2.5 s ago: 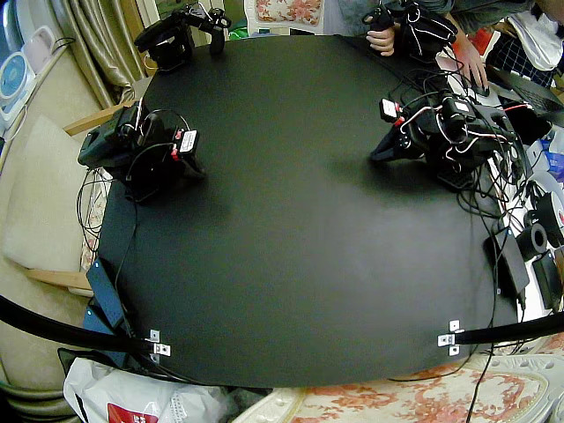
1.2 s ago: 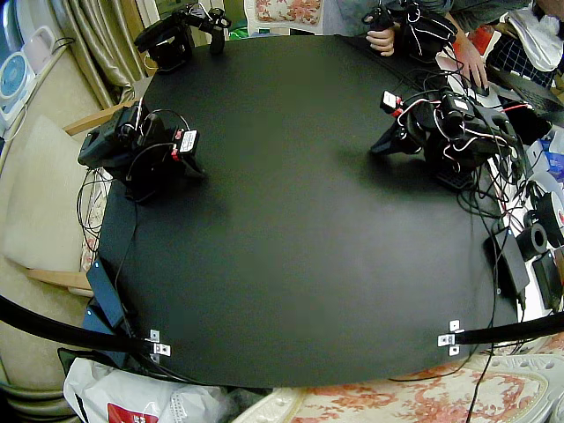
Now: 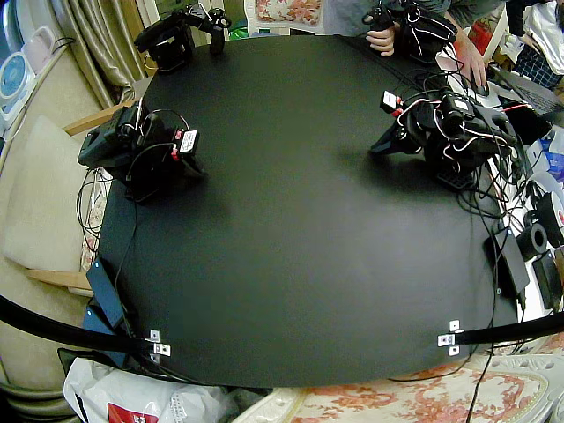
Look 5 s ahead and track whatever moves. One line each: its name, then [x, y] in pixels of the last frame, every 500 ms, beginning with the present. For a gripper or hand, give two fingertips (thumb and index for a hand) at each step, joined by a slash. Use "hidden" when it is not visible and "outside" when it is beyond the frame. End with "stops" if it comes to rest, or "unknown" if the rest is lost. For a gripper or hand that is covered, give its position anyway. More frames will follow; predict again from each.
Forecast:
left gripper: [205, 174]/[204, 177] [205, 174]/[204, 177] [205, 174]/[204, 177] [212, 171]/[211, 176] [218, 168]/[218, 174] [221, 166]/[221, 173] [219, 164]/[220, 171] [217, 163]/[218, 169] [219, 162]/[219, 166] [220, 149]/[220, 154] [168, 51]/[168, 56]
right gripper: [370, 150]/[372, 154] [370, 150]/[372, 155] [370, 151]/[372, 155] [359, 141]/[363, 147] [348, 131]/[354, 138] [342, 126]/[348, 134] [344, 127]/[349, 135] [345, 129]/[350, 137] [345, 130]/[351, 137] stops
operator's left hand (as seen): [372, 26]/[368, 33] [293, 25]/[295, 32] [214, 24]/[222, 31] [219, 22]/[228, 28] [223, 21]/[234, 26] [225, 20]/[237, 24] [225, 20]/[236, 24] [225, 20]/[236, 23] [225, 16]/[236, 19] [221, 4]/[234, 6] outside
operator's right hand (as seen): [467, 85]/[479, 85] [416, 54]/[426, 57] [366, 24]/[373, 29] [362, 20]/[370, 24] [358, 16]/[368, 19] [356, 13]/[366, 16] [357, 10]/[366, 17] [359, 7]/[366, 17] [360, 6]/[366, 18] [357, 11]/[366, 18] [358, 7]/[366, 18]
second person's hand: [531, 42]/[539, 51] [531, 42]/[538, 51] [530, 42]/[538, 50] [520, 38]/[529, 48] [511, 34]/[520, 45] [498, 29]/[505, 39] [479, 23]/[479, 28] [459, 16]/[454, 16] [344, 49]/[340, 42] [349, 19]/[344, 14] outside

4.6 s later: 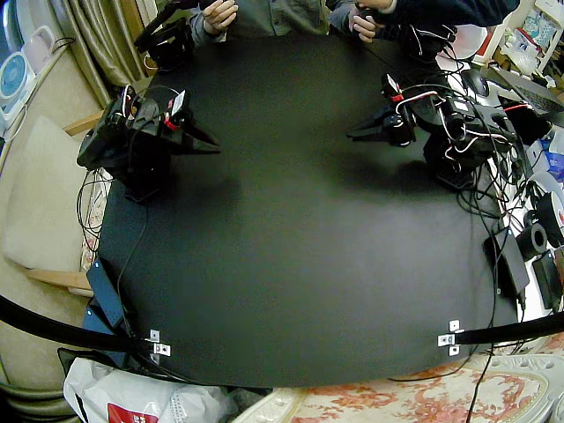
left gripper: [219, 146]/[220, 152] [155, 27]/[155, 33] outside [126, 19]/[146, 63] [148, 99]/[154, 115] [133, 16]/[137, 21] [162, 1]/[164, 5] [157, 8]/[159, 13] [152, 8]/[154, 12] [161, 42]/[163, 46] [181, 101]/[181, 105]
right gripper: [346, 134]/[352, 140] [345, 134]/[352, 139] [346, 136]/[352, 144] [349, 140]/[354, 146] [353, 147]/[360, 153] stops
operator's right hand (as seen): [356, 12]/[366, 18] [359, 5]/[366, 18] [362, 9]/[368, 22] [362, 10]/[368, 23] [363, 13]/[370, 26] [363, 14]/[370, 27] [363, 14]/[370, 27] stops
second person's hand: [363, 6]/[357, 3] outside outside [414, 4]/[402, 2] outside outside outside outside outside outside outside

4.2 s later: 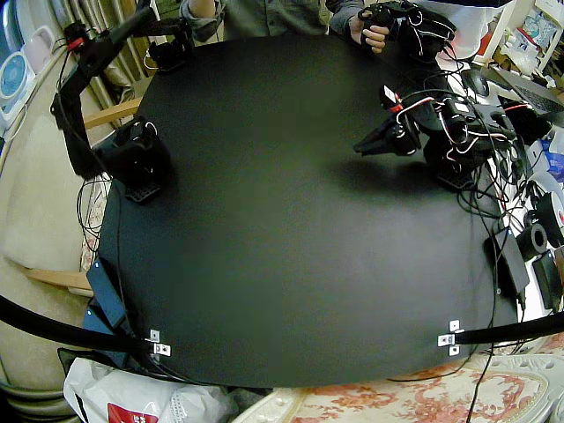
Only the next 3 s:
left gripper: [150, 7]/[152, 11] [169, 66]/[170, 70] [189, 125]/[188, 128] [208, 183]/[205, 186] stops
operator's left hand (as seen): outside outside outside [220, 35]/[229, 38] [229, 30]/[224, 50] [229, 27]/[217, 48] [234, 25]/[210, 47]
operator's right hand (as seen): [363, 15]/[370, 28] [363, 16]/[371, 30] [364, 17]/[372, 32] [364, 18]/[373, 34] [365, 20]/[373, 39] [365, 20]/[377, 41] [365, 21]/[384, 44]
second person's hand: outside outside outside [370, 37]/[362, 26] [491, 41]/[491, 50] [507, 66]/[518, 79] [506, 68]/[518, 83]

